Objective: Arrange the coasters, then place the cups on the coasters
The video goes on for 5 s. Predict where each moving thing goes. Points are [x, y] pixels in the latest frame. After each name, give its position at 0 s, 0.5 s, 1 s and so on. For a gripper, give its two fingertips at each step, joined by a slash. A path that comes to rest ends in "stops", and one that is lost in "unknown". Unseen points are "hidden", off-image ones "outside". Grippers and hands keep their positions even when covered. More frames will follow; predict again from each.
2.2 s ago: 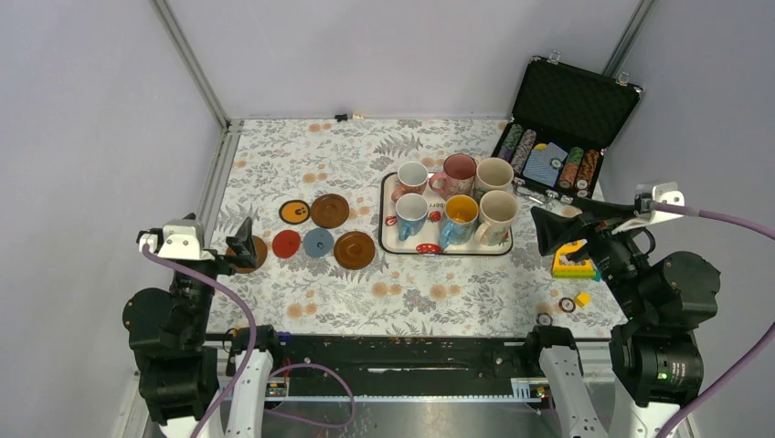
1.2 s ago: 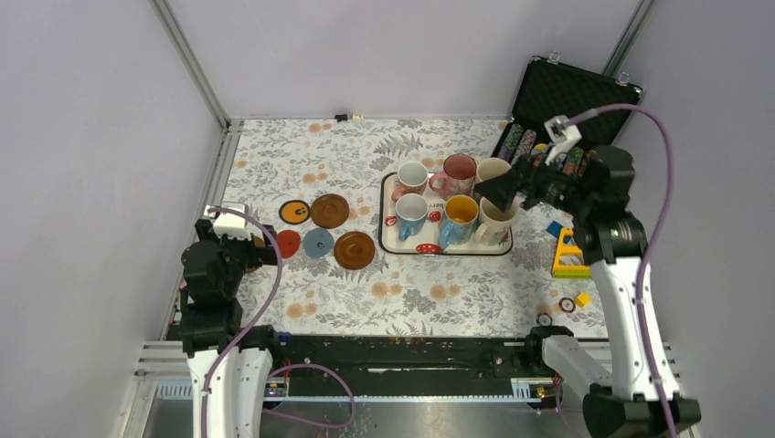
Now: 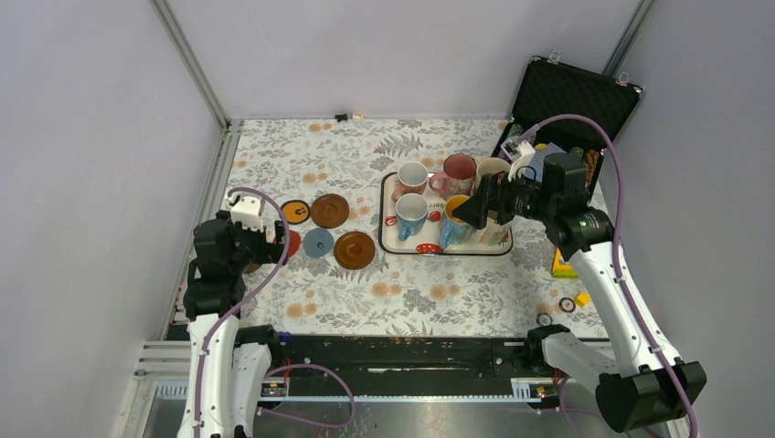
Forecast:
brown wooden coaster: [329, 211] [329, 211] [329, 211] [329, 211] [329, 211] [329, 211] [329, 211] hidden [334, 196] [346, 172] [346, 172]
robot's right gripper: [453, 212]/[475, 202] [454, 210]/[478, 202] [456, 209]/[481, 200] [456, 196]/[482, 189] [395, 207]/[418, 186] [348, 242]/[365, 218] [328, 220]/[347, 196] [324, 234]/[330, 204] [326, 211]/[325, 183] [353, 194]/[353, 166] [362, 232]/[361, 197]

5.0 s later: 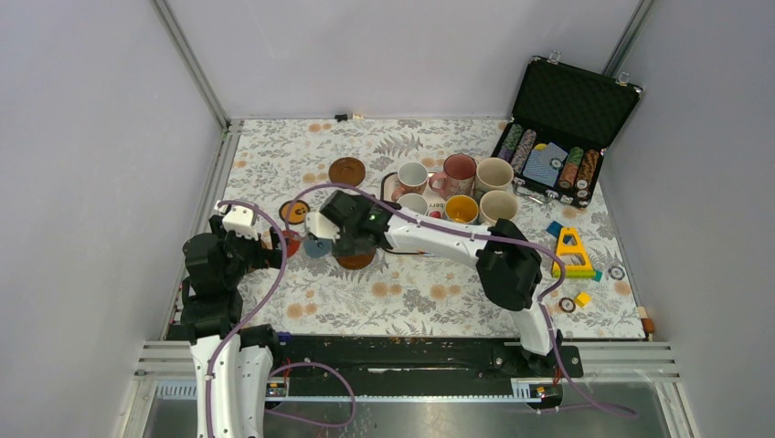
brown wooden coaster: [354, 250] hidden hidden hidden hidden hidden [340, 203] stops
robot's left gripper: [250, 229]/[288, 237] [249, 229]/[287, 236] [246, 230]/[285, 237] [242, 230]/[281, 237] [249, 228]/[287, 236] [250, 228]/[288, 237] [249, 229]/[287, 237] [251, 229]/[288, 237] [250, 228]/[288, 237] [243, 206]/[279, 215] [230, 229]/[265, 238]
robot's right gripper: [365, 238]/[364, 204] [362, 261]/[363, 227] [358, 258]/[359, 225] [350, 244]/[349, 213] [345, 217]/[344, 187] [345, 199]/[345, 169] [398, 205]/[414, 168] [421, 235]/[440, 201] [415, 225]/[437, 195] [455, 240]/[480, 205] [442, 281]/[456, 246]

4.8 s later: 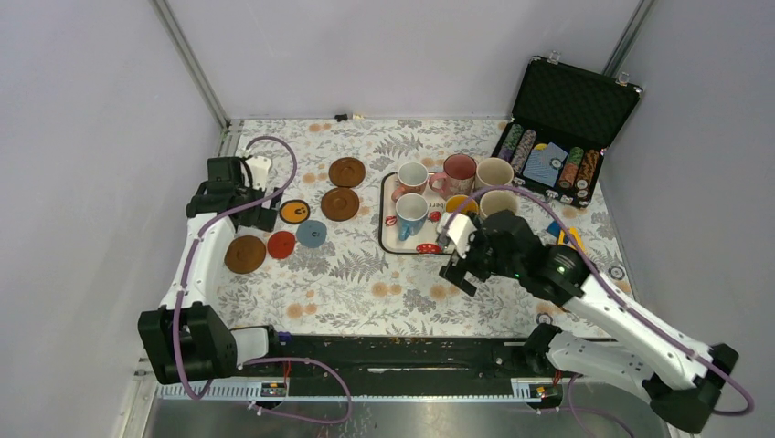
brown wooden coaster: [246, 254] [246, 254] [246, 254] [246, 252] [245, 247] [248, 228] [262, 203] [275, 189] stops
robot's left gripper: [233, 211]/[269, 221] [230, 226]/[265, 235] [246, 247]/[247, 247] [245, 243]/[245, 243] [242, 233]/[243, 233] [255, 211]/[256, 212] [273, 190]/[274, 191] [290, 174]/[292, 175] [272, 161]/[301, 170] [285, 198]/[308, 208] [292, 202]/[313, 211]

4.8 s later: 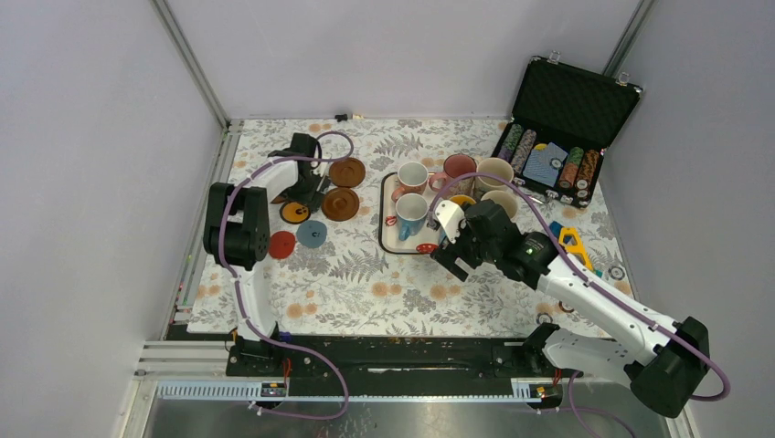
orange coaster with black rim: [294, 212] hidden hidden [294, 212] [294, 212] [294, 212] [289, 215] [279, 218] [272, 220] stops
robot's left gripper: [291, 201]/[312, 209] [293, 207]/[312, 215] [287, 225]/[305, 234] [296, 187]/[314, 194] [306, 196]/[314, 199] [309, 196]/[312, 197] [304, 205]/[307, 206] [293, 222]/[296, 223] [295, 211]/[297, 212] [293, 221]/[294, 221] [283, 218]/[285, 219]

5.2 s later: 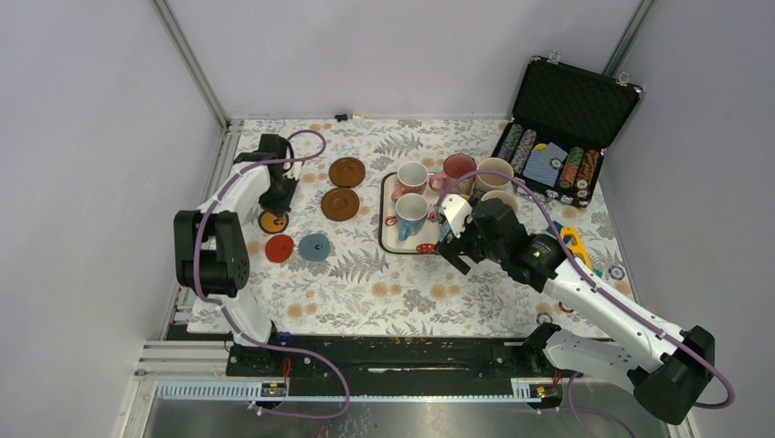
brown wooden coaster: [340, 203] [340, 203] [340, 203] [340, 203] [340, 203] [340, 203] [340, 203] [340, 203] hidden [312, 189] [312, 189]
robot's left gripper: [279, 215]/[281, 216] [276, 211]/[276, 211] [271, 220]/[272, 220] [264, 230]/[265, 230] [217, 242]/[255, 242] [220, 240]/[258, 239] [216, 243]/[255, 239] [214, 244]/[252, 240] stops
robot's right gripper: [450, 253]/[472, 222] [451, 252]/[473, 222] [450, 253]/[472, 223] [449, 252]/[471, 223] [396, 205]/[417, 172] [352, 222]/[367, 193] [363, 213]/[372, 184] [364, 214]/[367, 185] [329, 199]/[329, 172] [337, 189]/[344, 155] [358, 193]/[363, 163]

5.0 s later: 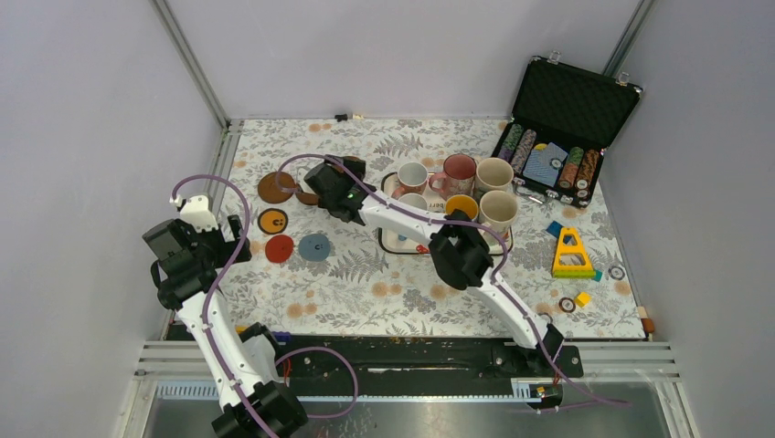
brown wooden coaster: [346, 172] hidden hidden hidden [360, 190] stops
robot's right gripper: [356, 190]/[361, 160] [354, 174]/[357, 147] [360, 190]/[360, 160] [364, 195]/[366, 165] [363, 188]/[367, 158] [355, 187]/[360, 158] [351, 185]/[357, 155] [335, 175]/[350, 145] [337, 193]/[353, 165] [327, 191]/[345, 165] [330, 202]/[347, 177]

